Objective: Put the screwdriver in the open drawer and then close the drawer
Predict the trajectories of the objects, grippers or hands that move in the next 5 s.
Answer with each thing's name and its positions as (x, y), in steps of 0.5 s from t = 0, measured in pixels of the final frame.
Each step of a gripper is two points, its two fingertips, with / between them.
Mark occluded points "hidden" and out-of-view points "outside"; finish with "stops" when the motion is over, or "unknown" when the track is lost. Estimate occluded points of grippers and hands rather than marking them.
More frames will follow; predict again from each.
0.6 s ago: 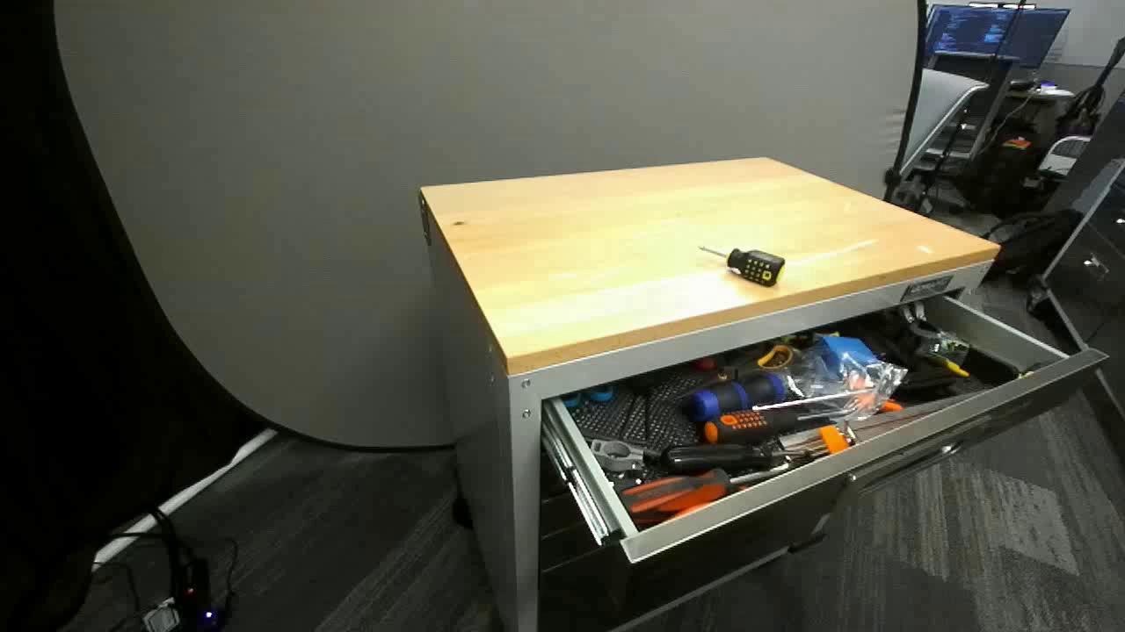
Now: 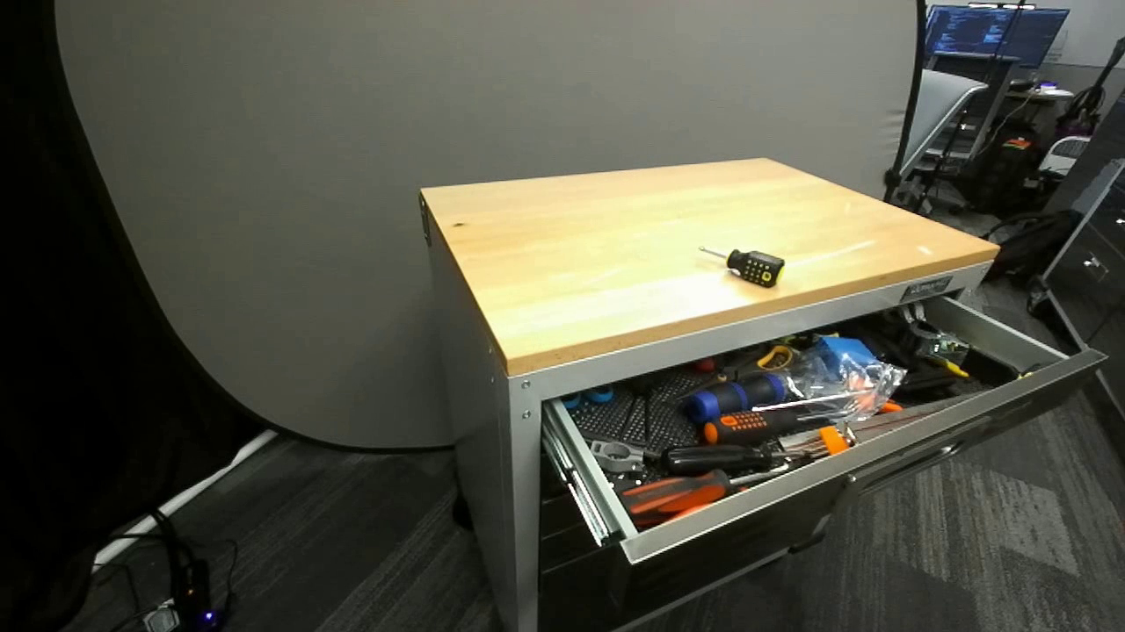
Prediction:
stubby black and yellow screwdriver: (751, 265) (751, 265) (751, 265) (751, 265) (751, 265) (761, 267) (783, 270) (814, 309) (847, 353) (871, 392) (860, 414)
gripper: outside outside (1022, 221)/(974, 244) (861, 217)/(809, 241) (787, 242)/(737, 265) (750, 255)/(722, 269) (767, 266)/(752, 274) (853, 306)/(837, 315) (877, 374)/(859, 383) (854, 372)/(829, 386) (926, 387)/(869, 430)

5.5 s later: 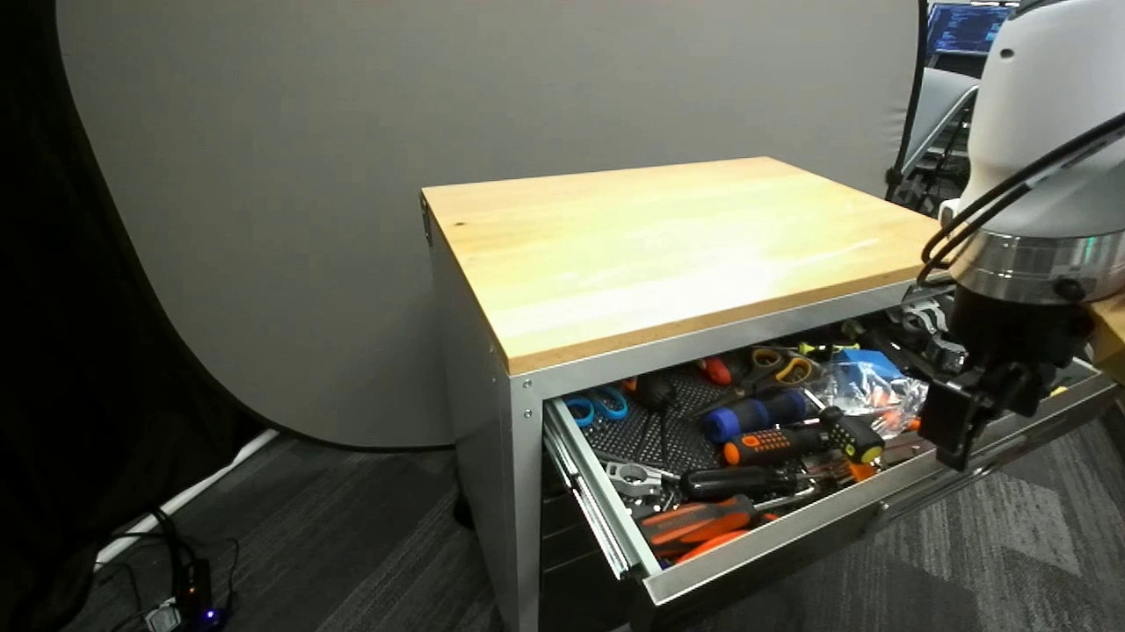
stubby black and yellow screwdriver: (849, 434) (855, 440) (856, 441) (836, 424) (803, 396) (770, 369) hidden hidden hidden hidden hidden
metal tool drawer: (840, 446) (847, 454) (847, 455) (832, 442) (806, 420) (780, 398) (764, 389) (753, 381) (748, 375) stops
gripper: (1010, 418)/(952, 467) (1079, 460)/(1027, 518) (1031, 515)/(1010, 537) (941, 517)/(939, 518) (858, 473)/(855, 474) (805, 449)/(801, 449) (754, 431)/(749, 430) (724, 417)/(719, 416) (702, 411)/(698, 410) (679, 402)/(674, 400) (772, 374)/(734, 372)

